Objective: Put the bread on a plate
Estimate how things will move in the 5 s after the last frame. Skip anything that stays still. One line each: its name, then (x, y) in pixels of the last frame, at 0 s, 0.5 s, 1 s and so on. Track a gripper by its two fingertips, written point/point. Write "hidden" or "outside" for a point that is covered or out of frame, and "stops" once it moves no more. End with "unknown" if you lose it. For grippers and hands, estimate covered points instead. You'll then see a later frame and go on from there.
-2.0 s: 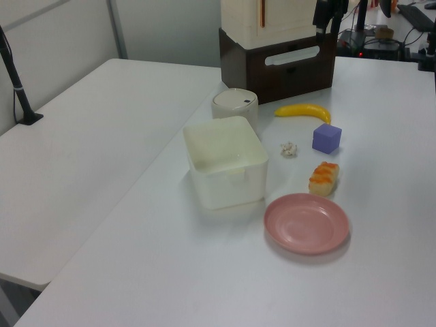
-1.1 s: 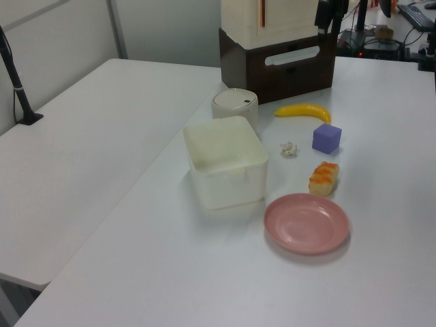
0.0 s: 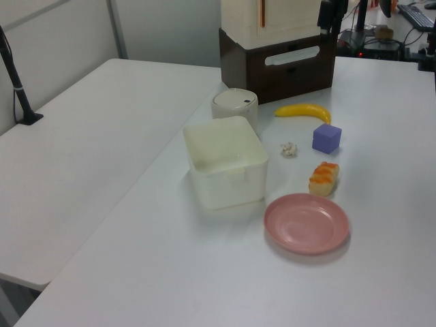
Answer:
gripper: (335, 33)/(323, 43) (335, 33)/(323, 43) (336, 35)/(325, 46) (336, 35)/(326, 47) (337, 32)/(328, 46) (338, 33)/(330, 47) (339, 36)/(333, 50) (340, 50)/(343, 65) (336, 74)/(346, 94) (332, 91)/(350, 108) (326, 96)/(356, 104)

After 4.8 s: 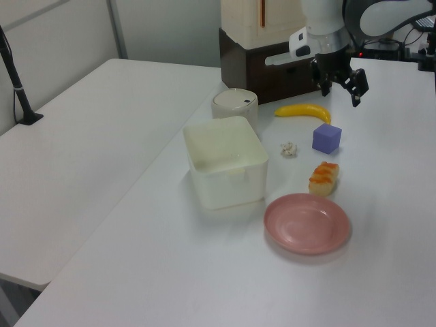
bread roll with orange top: (324, 179) (324, 179) (324, 179) (324, 179) (324, 179) (324, 180) (324, 179) (320, 168) (322, 170) (317, 187) (305, 202)
pink plate: (307, 223) (307, 223) (307, 223) (307, 223) (307, 223) (307, 223) (307, 223) (307, 223) (307, 223) (307, 223) (301, 231)
gripper: (327, 94)/(355, 104) (324, 107)/(354, 116) (318, 136)/(349, 144) (310, 148)/(339, 156) (311, 154)/(340, 163) (318, 164)/(345, 171) (330, 170)/(336, 171) (328, 163)/(332, 164) (331, 157)/(334, 158) (328, 174)/(331, 175) (315, 194)/(317, 196)

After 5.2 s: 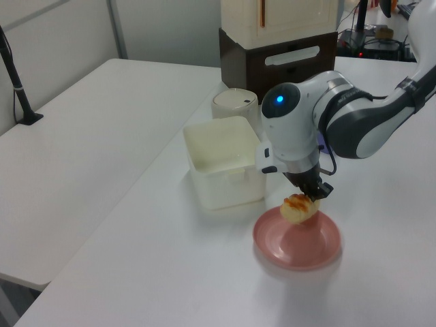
bread roll with orange top: (300, 208) (300, 216) (299, 228) (296, 236) stops
gripper: (311, 197)/(314, 199) (313, 205)/(316, 207) (309, 220)/(312, 222) (299, 216)/(314, 228) (284, 180)/(303, 205) (292, 72)/(291, 93) (337, 15)/(334, 26) (359, 14)/(355, 23) (336, 27)/(327, 35) (336, 29)/(323, 36) (335, 29)/(322, 37)

